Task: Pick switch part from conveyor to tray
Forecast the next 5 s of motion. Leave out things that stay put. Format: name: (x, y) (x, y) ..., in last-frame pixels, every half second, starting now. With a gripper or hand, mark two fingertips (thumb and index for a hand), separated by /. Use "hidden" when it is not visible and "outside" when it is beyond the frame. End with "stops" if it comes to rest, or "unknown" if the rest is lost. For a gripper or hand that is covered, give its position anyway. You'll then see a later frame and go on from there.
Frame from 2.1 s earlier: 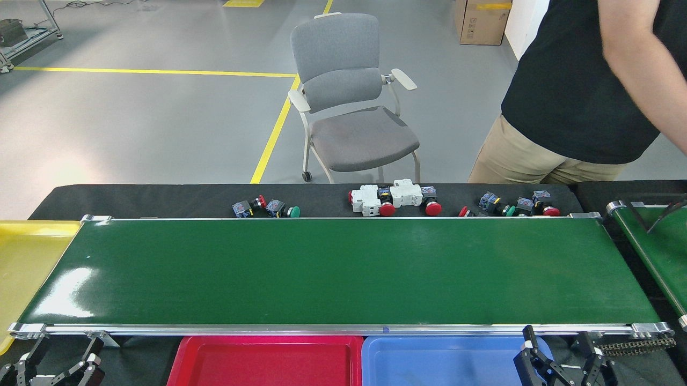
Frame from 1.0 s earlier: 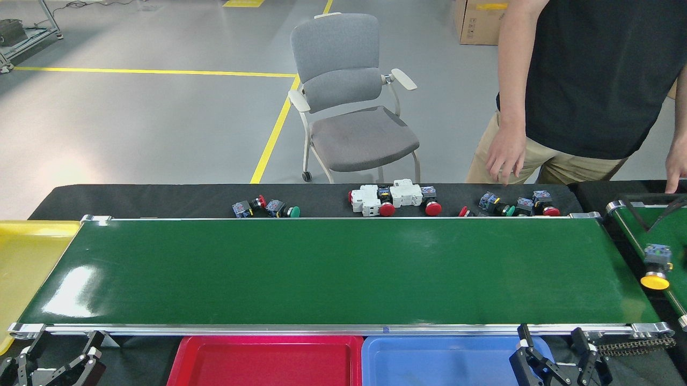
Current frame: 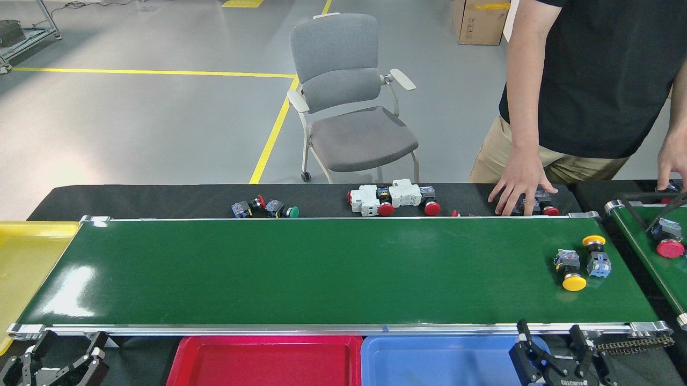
yellow push-button switch: (570, 270) (547, 270) (531, 267) (488, 275) (386, 320) (326, 371) (325, 372) (324, 372) (327, 371) stops
yellow push-button switch: (597, 256) (575, 257) (554, 254) (529, 252) (508, 253) (489, 254) (464, 254) (440, 253) (422, 253) (403, 252) (372, 284)
red push-button switch: (667, 238) (655, 248) (614, 251) (585, 253) (564, 255) (546, 256) (521, 256) (496, 255) (477, 255) (459, 256) (436, 255)
green push-button switch: hidden (684, 247) (651, 263) (629, 268) (609, 270) (590, 272) (564, 272) (539, 271) (520, 272) (500, 272) (476, 272)
green push-button switch: hidden hidden hidden hidden (663, 256) (621, 268) (595, 267) (570, 266) (551, 268) (533, 269) (509, 269)
green push-button switch: (676, 188) (672, 188) (673, 189) (671, 182) (667, 164) hidden (685, 258) (663, 262) (617, 268) (589, 272) (565, 272)
green push-button switch: (523, 208) (526, 207) (529, 207) (555, 205) (550, 204) hidden hidden (682, 254) (650, 271) (627, 280) (604, 281)
red push-button switch: (674, 197) (674, 197) (674, 197) (671, 190) (677, 173) hidden hidden hidden (676, 243) (673, 249) (653, 266)
red push-button switch: (545, 204) (545, 204) (551, 203) (565, 199) (561, 195) hidden hidden hidden hidden (685, 238) (676, 249)
green switch with yellow tab: (514, 207) (514, 205) (508, 206) (536, 206) (532, 205) hidden hidden hidden hidden hidden hidden
red push-button switch: (249, 207) (249, 207) (251, 206) (251, 206) (252, 206) (255, 205) (253, 206) (252, 206) (255, 205) (258, 205) (290, 204)
green push-button switch: (282, 209) (282, 209) (284, 209) (284, 209) (285, 209) (289, 208) (286, 208) (285, 209) (288, 208) (291, 208) (314, 208)
hand on the left: (555, 192)/(528, 214) (554, 203)/(531, 212) (534, 201)/(516, 211) (575, 198)/(547, 210) (574, 192)/(540, 208) outside (589, 137)/(581, 151) (470, 138)/(462, 144) (420, 141)/(413, 148) (336, 173)/(306, 183) (320, 206)/(301, 212)
hand on the right: (660, 189)/(683, 192) (660, 188)/(682, 192) (665, 190)/(684, 191) (658, 180)/(678, 188) (661, 159)/(678, 170) outside outside (623, 171)/(620, 178) (564, 168)/(562, 174) (497, 157)/(499, 164) (485, 170)/(487, 181)
robot's right gripper: (573, 326)/(523, 322) (586, 284)/(537, 276) (549, 270)/(527, 267) (511, 256)/(509, 257) (371, 342)/(366, 348) (355, 345)/outside (516, 281)/(472, 286) (556, 335)/(506, 334) (458, 258)/(414, 259) (405, 252)/(401, 252) (383, 264)/(382, 265)

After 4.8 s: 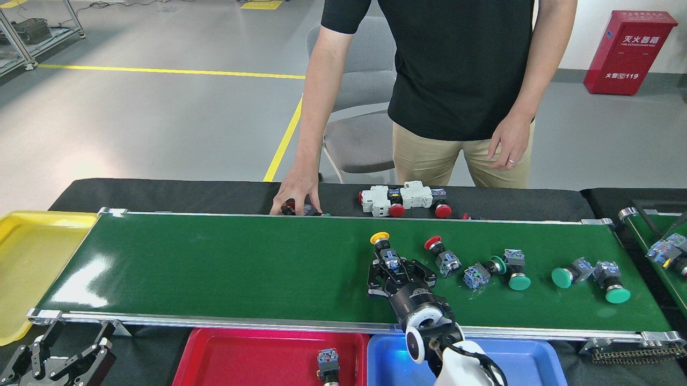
yellow push-button switch: (386, 252) (338, 355) hidden hidden hidden hidden hidden hidden hidden hidden hidden
red push-button switch: (442, 255) (421, 255) (399, 255) (374, 254) (352, 254) (332, 253) (311, 252) (289, 252) (265, 251) (243, 251) (230, 252)
green push-button switch: (483, 272) (461, 272) (438, 271) (413, 271) (391, 271) (369, 270) (347, 268) (325, 268) (300, 268) (282, 264) (269, 261)
green push-button switch: (516, 269) (494, 268) (471, 268) (445, 267) (423, 266) (402, 266) (380, 264) (357, 264) (332, 263) (314, 262) (301, 261)
green push-button switch: (572, 272) (551, 271) (527, 271) (501, 270) (479, 269) (457, 268) (439, 266) (423, 260) (358, 334) hidden hidden
green push-button switch: (611, 281) (588, 280) (565, 280) (538, 278) (515, 278) (493, 278) (480, 265) (460, 256) (437, 255) (414, 254) (391, 254)
red push-button switch: (668, 256) (621, 288) (596, 289) (568, 288) (545, 287) (522, 286) (501, 279) (479, 274) (454, 272) (430, 271) (407, 270)
red push-button switch: (683, 243) (660, 262) (610, 279) (583, 277) (560, 277) (538, 277) (520, 274) (500, 272) (475, 271) (451, 269) (427, 268)
green switch with yellow tab: hidden (681, 239) (674, 248) (640, 259) (614, 267) (592, 270) (570, 269) (546, 268) (521, 266) (496, 264) (474, 264)
red push-button switch: (288, 208) (296, 194) (312, 199) (312, 199) (337, 169) (540, 180) hidden (682, 249) (657, 254) (608, 261) (575, 263)
green push-button switch: (311, 211) (320, 202) (335, 203) (333, 203) (350, 180) (544, 182) hidden hidden (681, 249) (654, 254) (622, 277)
red push-button switch: (440, 203) (440, 203) (440, 203) (433, 202) (465, 188) hidden hidden hidden hidden (685, 247) (663, 252)
red push-button switch: (471, 218) (471, 218) (476, 216) (458, 209) (477, 187) hidden hidden hidden hidden hidden hidden
red push-button switch: (395, 203) (395, 203) (395, 203) (385, 201) (380, 200) (381, 200) (383, 200) (381, 200) (379, 200) (429, 182) (511, 153)
white circuit breaker with red lever: (375, 200) (375, 200) (375, 200) (365, 200) (361, 200) (360, 200) (362, 200) (361, 200) (359, 200) (411, 184) (492, 159)
white fuse holder with red indicators: (415, 194) (415, 194) (415, 194) (404, 192) (400, 191) (400, 191) (402, 191) (400, 191) (415, 197) (447, 178) (520, 147)
hand on the left: (319, 211)/(299, 216) (322, 193)/(305, 203) (334, 192)/(320, 204) (337, 197)/(318, 205) (356, 175)/(338, 178) (555, 175)/(538, 188) (597, 167)/(582, 181) (429, 162)/(416, 176) (368, 189)/(361, 204) (420, 184)/(417, 197) (505, 162)/(494, 169)
hand on the right: (489, 157)/(492, 166) (476, 199)/(477, 216) (472, 205)/(470, 218) (433, 197)/(451, 213) (454, 176)/(476, 195) outside (677, 129)/(686, 143) (514, 149)/(519, 168) (427, 178)/(433, 203) (443, 167)/(447, 194) (511, 137)/(514, 165)
robot's left gripper: (68, 326)/(114, 330) (68, 326)/(114, 330) (68, 325)/(114, 328) (69, 324)/(115, 328) (69, 325)/(115, 328) (79, 317)/(123, 323) (119, 302)/(159, 313) (177, 282)/(212, 297) (233, 267)/(270, 282) (229, 266)/(266, 276) (233, 254)/(241, 256)
robot's right gripper: (387, 254)/(386, 255) (336, 359)/(330, 368) (343, 367)/outside (465, 299)/(426, 309) (527, 332)/(480, 330) (467, 282)/(422, 284) (460, 264)/(417, 264) (432, 257)/(417, 258) (371, 314)/(354, 326) (319, 367)/outside (408, 277)/(366, 294)

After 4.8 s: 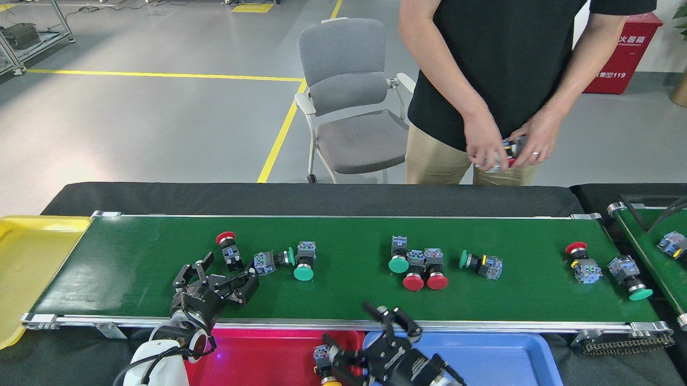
yellow push-button switch: (325, 367) (325, 368) (330, 368) (336, 368) (342, 367) (339, 367) (340, 362) (344, 360) stops
red push-button switch: (230, 251) (232, 255) (220, 298) (220, 343) (264, 385) stops
green push-button switch: (273, 261) (261, 263) (259, 274) (254, 283) (238, 279) (215, 279) (188, 279) (178, 279) (191, 323) (199, 370) (198, 385)
green push-button switch: (305, 261) (294, 261) (285, 258) (276, 256) (262, 253) (239, 253) (213, 252) (197, 253) (180, 256) (160, 256) (141, 254)
green push-button switch: (398, 254) (376, 255) (362, 255) (348, 254) (333, 252) (310, 251) (284, 250) (262, 250) (242, 250) (222, 249) (202, 247)
red push-button switch: (414, 270) (391, 270) (376, 270) (362, 270) (346, 269) (321, 269) (294, 267) (272, 266) (251, 266) (230, 265) (209, 263)
red push-button switch: (435, 268) (411, 269) (397, 270) (383, 270) (366, 269) (342, 267) (315, 266) (293, 265) (272, 265) (251, 265) (230, 263)
green switch with yellow tab: (481, 264) (457, 264) (444, 265) (429, 266) (408, 264) (381, 275) (331, 329) (302, 356) stops
red push-button switch: (582, 263) (559, 263) (548, 266) (536, 269) (520, 272) (495, 269) (467, 266) (444, 265) (423, 265) (401, 264) (379, 263)
green push-button switch: (629, 277) (605, 279) (593, 283) (581, 288) (565, 293) (538, 290) (509, 286) (485, 284) (462, 283) (439, 282) (416, 280)
red push-button switch: (676, 248) (633, 262) (611, 269) (592, 275) (578, 280) (551, 277) (522, 274) (499, 272) (477, 271) (455, 271) (432, 270)
red push-button switch: hidden (673, 250) (645, 266) (618, 281) (603, 286) (576, 283) (546, 279) (522, 277) (500, 277) (478, 276) (454, 268)
red push-button switch: (511, 153) hidden hidden hidden hidden (684, 261) (661, 278) (632, 288) (612, 286) (590, 286) (565, 285)
white circuit breaker with red lever: (492, 159) hidden hidden hidden (666, 287) (644, 288) (614, 286) (589, 284) (568, 283) (546, 283) (521, 282)
white fuse holder with red indicators: (520, 147) hidden hidden hidden hidden hidden hidden (686, 251) (682, 253) (659, 264) (630, 272)
hand on the left: (505, 162)/(494, 169) outside outside (498, 139)/(487, 147) (487, 127)/(480, 134) (482, 96)/(476, 105) (492, 49)/(487, 62) (500, 30)/(499, 46) stops
hand on the right: (511, 137)/(514, 165) outside outside (611, 164)/(613, 171) (609, 166)/(607, 172) (612, 128)/(610, 142) (612, 70)/(598, 83) (612, 44)/(589, 53) (610, 45)/(587, 55) stops
robot's left gripper: (224, 258)/(255, 265) (236, 255)/(237, 255) (236, 313)/(240, 317) (193, 324)/(225, 353) (142, 317)/(183, 331) (170, 291)/(208, 308) (168, 282)/(206, 291) (192, 279)/(196, 280) (202, 320)/(211, 325) (182, 356)/(218, 385) (143, 320)/(184, 338)
robot's right gripper: (359, 312)/(324, 345) (518, 308)/(471, 310) (559, 325)/(511, 325) (482, 269)/(440, 275) (412, 261)/(405, 263) (391, 263)/(390, 264) (347, 330)/(322, 376) (366, 298)/(335, 333) (538, 290)/(490, 289) (529, 297)/(479, 298) (445, 287)/(402, 293)

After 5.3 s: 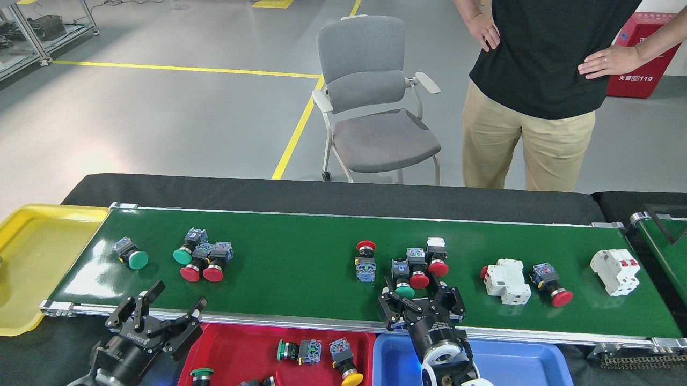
green push-button switch: (130, 253) (107, 255) (81, 258) (58, 261) (18, 283) stops
green push-button switch: (190, 246) (167, 247) (141, 249) (124, 247) (100, 249) (80, 248) (61, 250) (47, 257) (45, 258) stops
red push-button switch: (196, 262) (174, 264) (153, 265) (161, 259) (196, 290) (242, 372) (246, 363) stops
red push-button switch: (218, 262) (195, 263) (174, 263) (181, 258) (221, 292) (278, 380) (295, 385) stops
red push-button switch: (366, 262) (342, 261) (315, 260) (296, 259) (271, 259) (252, 259) (232, 259) (212, 257) (192, 257) (186, 263) (216, 311)
green push-button switch: (401, 279) (383, 287) (353, 308) hidden hidden hidden hidden hidden hidden hidden hidden
red push-button switch: (418, 268) (397, 276) (351, 309) (299, 366) (301, 368) (307, 366) (315, 362) stops
red push-button switch: (437, 256) (417, 252) (391, 250) (371, 249) (347, 250) (328, 250) (308, 250) (289, 248) (266, 248) (241, 248) (222, 248)
red push-button switch: (551, 284) (524, 280) (496, 276) (473, 276) (449, 276) (428, 277) (407, 276) (386, 275) (359, 292) (314, 349) (305, 375)
white circuit breaker with red lever: (506, 281) (480, 278) (452, 275) (429, 273) (404, 274) (384, 274) (362, 274) (341, 273) (318, 271) (291, 271) (270, 271)
white fuse holder with red indicators: (615, 271) (588, 267) (558, 263) (536, 262) (513, 262) (493, 263) (471, 262) (449, 261) (425, 260) (398, 259) (378, 259)
hand on the left: (496, 30)/(495, 48) (489, 29)/(488, 47) (482, 28)/(481, 47) stops
hand on the right: (608, 47)/(584, 59) (600, 46)/(576, 58) (592, 46)/(569, 56) stops
robot's left gripper: (169, 287)/(206, 303) (161, 273)/(196, 281) (152, 272)/(188, 276) (165, 260)/(183, 260) (204, 285)/(218, 294) (214, 358)/outside (144, 329)/(185, 347) (188, 281)/(226, 295) (174, 264)/(212, 268) (187, 260)/(188, 260) (196, 312)/(223, 335)
robot's right gripper: (427, 273)/(391, 277) (403, 267)/(397, 268) (341, 325)/(320, 348) (322, 332)/(290, 372) (490, 270)/(446, 275) (573, 335)/(521, 329) (459, 285)/(416, 293) (388, 276)/(386, 277) (365, 277)/(364, 277) (338, 336)/(312, 380) (448, 264)/(413, 280)

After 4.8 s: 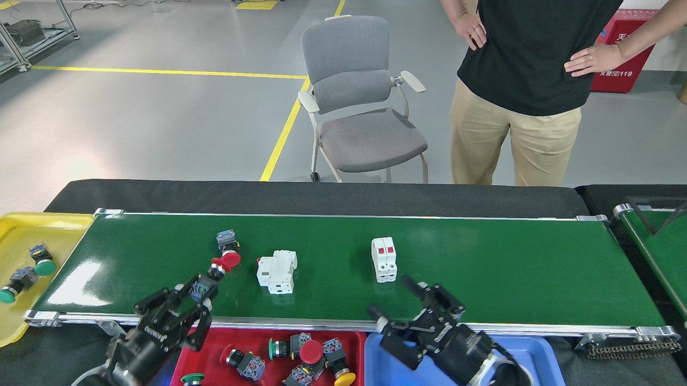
yellow push-button switch: (337, 362) (337, 363) (336, 363) (335, 363) (333, 363) (331, 362) (333, 362) (334, 363) (333, 363) (330, 364) (322, 364)
green push-button switch: (16, 284) (16, 285) (13, 286) (11, 288) (6, 291) (2, 294) (5, 292) (6, 291) (6, 291) (2, 294) hidden
green push-button switch: (42, 259) (42, 259) (39, 262) (36, 263) (31, 266) (26, 269) (30, 267) (32, 266) (30, 266) (23, 270) (7, 281)
green switch with yellow tab: (290, 346) (290, 347) (289, 348) (288, 348) (285, 348) (282, 348) (284, 348) (286, 350) (285, 350) (281, 350) (272, 353)
red push-button switch: (208, 281) (234, 379) (236, 384) (235, 384) (232, 384) (230, 385) (232, 385) (233, 385) (236, 384) (233, 384) (227, 385)
red push-button switch: (312, 359) (312, 360) (311, 361) (310, 361) (307, 361) (304, 361) (307, 361) (308, 361) (307, 362) (303, 363) (296, 364)
red push-button switch: (229, 248) (208, 249) (186, 249) (163, 249) (142, 249) (143, 245) (179, 274) (179, 350) (200, 369) (197, 370) (189, 375)
red push-button switch: (305, 374) (305, 375) (304, 376) (302, 376) (299, 376) (296, 376) (299, 376) (301, 377) (300, 377) (296, 378) (289, 380)
white circuit breaker with red lever: (277, 271) (255, 271) (232, 272) (208, 272) (193, 266) (181, 259) (218, 270) (200, 273) (176, 274) (148, 276) (117, 281)
white fuse holder with red indicators: (384, 259) (363, 259) (339, 259) (315, 259) (290, 259) (263, 259) (251, 259) (233, 261) (209, 261) (182, 263) (150, 268)
hand on the left: (484, 28)/(483, 46) (484, 28)/(483, 45) (480, 28)/(479, 46) (478, 28)/(477, 45) (472, 27)/(471, 45) (465, 27)/(464, 45) (469, 27)/(468, 45) (472, 27)/(471, 45) (471, 27)/(470, 45) (465, 27)/(464, 45) (449, 26)/(448, 44)
hand on the right: (594, 45)/(570, 57) (596, 45)/(572, 56) (591, 44)/(568, 55) (588, 44)/(564, 55) (581, 43)/(558, 55) (574, 42)/(551, 54) (579, 42)/(555, 54) (583, 42)/(559, 54) (581, 42)/(557, 54) (574, 41)/(551, 53) (557, 38)/(534, 50)
robot's left gripper: (207, 279)/(210, 281) (193, 348)/(227, 382) (110, 327)/(154, 337) (119, 262)/(160, 267) (135, 258)/(173, 260) (151, 253)/(154, 253) (186, 288)/(189, 289) (155, 350)/(189, 381) (110, 330)/(150, 347) (93, 292)/(131, 303) (103, 282)/(138, 290)
robot's right gripper: (389, 290)/(359, 321) (538, 312)/(492, 314) (552, 325)/(503, 325) (552, 326)/(503, 325) (551, 326)/(502, 325) (547, 325)/(498, 325) (546, 326)/(498, 326) (549, 327)/(500, 326) (549, 325)/(500, 323) (550, 325)/(501, 323) (540, 318)/(492, 318)

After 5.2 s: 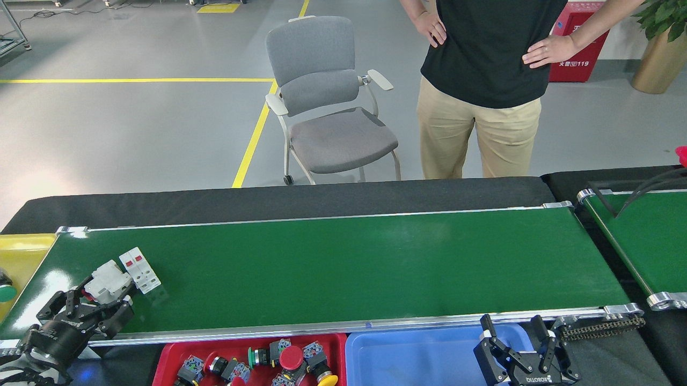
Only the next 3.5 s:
white circuit breaker with red lever: (107, 283) (112, 283) (164, 323) (307, 359) (391, 374) (401, 385) stops
white fuse holder with red indicators: (140, 270) (135, 264) (130, 254) (107, 256) (85, 259) (62, 259) (41, 259) (19, 260)
hand on the left: (443, 26)/(442, 44) (443, 26)/(442, 44) (448, 26)/(447, 44) (445, 26)/(444, 44) (439, 26)/(438, 43) (432, 25)/(431, 42) (426, 26)/(425, 43) (401, 33)/(399, 50)
hand on the right: (552, 38)/(528, 49) (552, 38)/(528, 49) (555, 38)/(531, 50) (554, 37)/(530, 50) (547, 35)/(523, 47) (538, 37)/(513, 49) (530, 41)/(505, 53) (504, 49)/(479, 61)
robot's left gripper: (104, 282)/(139, 290) (124, 283)/(130, 284) (177, 326)/(182, 331) (311, 360)/(316, 368) (387, 367)/outside (253, 312)/(291, 336) (36, 355)/(86, 355) (32, 366)/(82, 366)
robot's right gripper: (535, 318)/(487, 318) (535, 318)/(487, 318) (535, 318)/(487, 318) (550, 321)/(499, 316) (549, 320)/(497, 315) (548, 320)/(496, 315) (548, 319)/(496, 315) (539, 319)/(488, 315)

